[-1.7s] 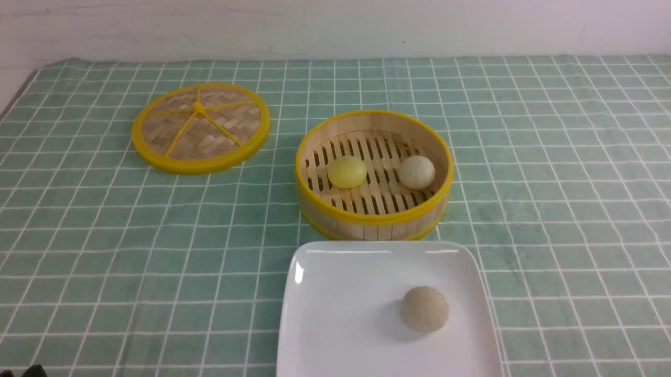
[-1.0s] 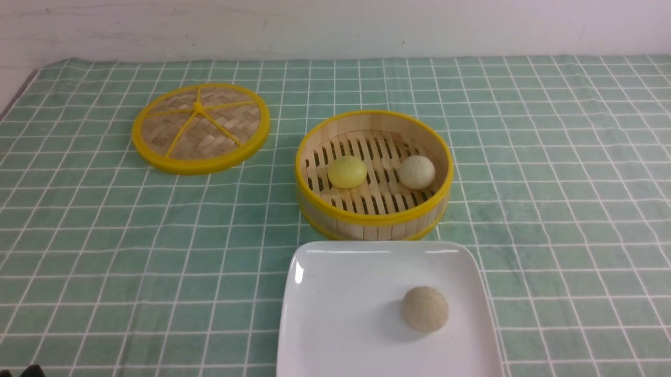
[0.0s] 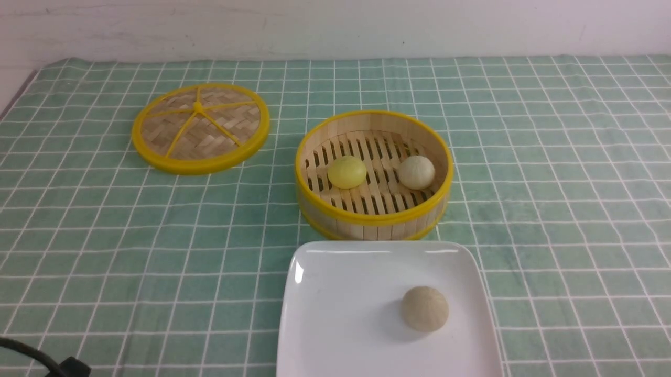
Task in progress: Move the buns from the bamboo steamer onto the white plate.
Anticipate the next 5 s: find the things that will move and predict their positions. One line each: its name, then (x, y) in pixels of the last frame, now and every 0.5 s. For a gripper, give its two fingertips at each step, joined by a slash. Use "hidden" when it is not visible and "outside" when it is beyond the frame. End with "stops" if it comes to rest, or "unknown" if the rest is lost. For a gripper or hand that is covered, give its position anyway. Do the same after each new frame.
white bun: (416, 172) (416, 172) (416, 172) (416, 172) (416, 172) (425, 166) (434, 160) (498, 214) (490, 314) (474, 365) (462, 367)
robot's left gripper: outside/(68, 371) (65, 373)/(74, 357) (26, 341)/(26, 341) outside outside outside outside outside (117, 369)/(125, 366) (114, 350)/(123, 346) (114, 350)/(124, 346)
robot's right gripper: outside outside outside (486, 321)/(487, 321) (419, 178)/(422, 177) (403, 171)/(422, 162) (430, 150)/(432, 149) (492, 171)/(494, 170) (481, 344)/(484, 343) (467, 354)/(475, 350) (462, 347)/(477, 338)

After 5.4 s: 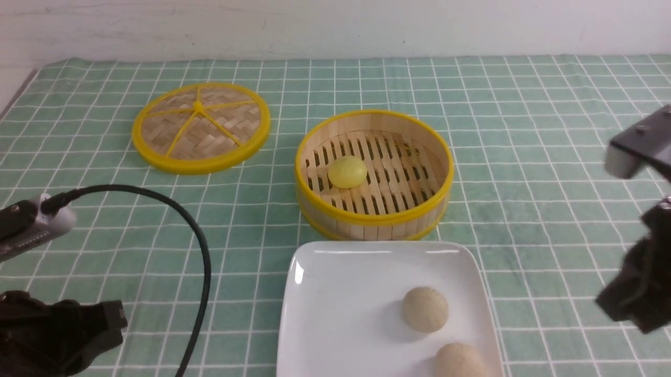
yellow bun: (347, 172) (347, 172) (347, 172) (345, 174) (342, 176) (330, 124) (360, 273) (376, 327) (384, 353) stops
robot's left gripper: (106, 340)/(117, 335) (183, 224)/(183, 224) (331, 150)/(358, 155) (335, 177)/(365, 184) (345, 191)/(350, 193) (318, 120)/(320, 120) (361, 303)/(363, 303) (360, 326)/(375, 332) (343, 262)/(382, 279) (344, 238)/(344, 238) (343, 238)/(344, 238)
robot's right gripper: (587, 307)/(590, 304) outside outside outside outside outside outside outside outside outside outside

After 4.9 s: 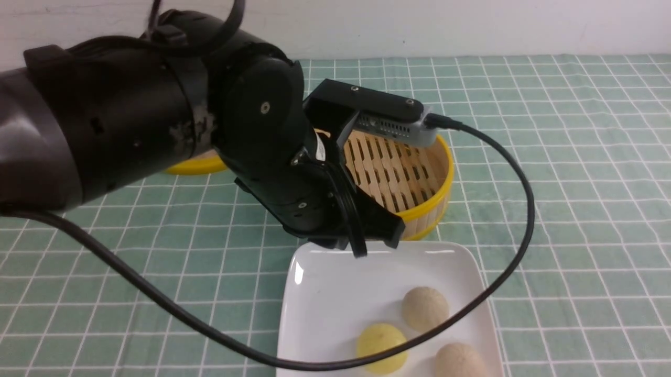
robot's left gripper: (343, 238)/(344, 238) (344, 235)/(347, 236) (330, 214)/(333, 215) (262, 169)/(266, 171) (141, 237)/(145, 238) (198, 289)/(199, 289) (199, 302)/(201, 302) (167, 294)/(170, 296) (28, 353)/(33, 352) outside outside

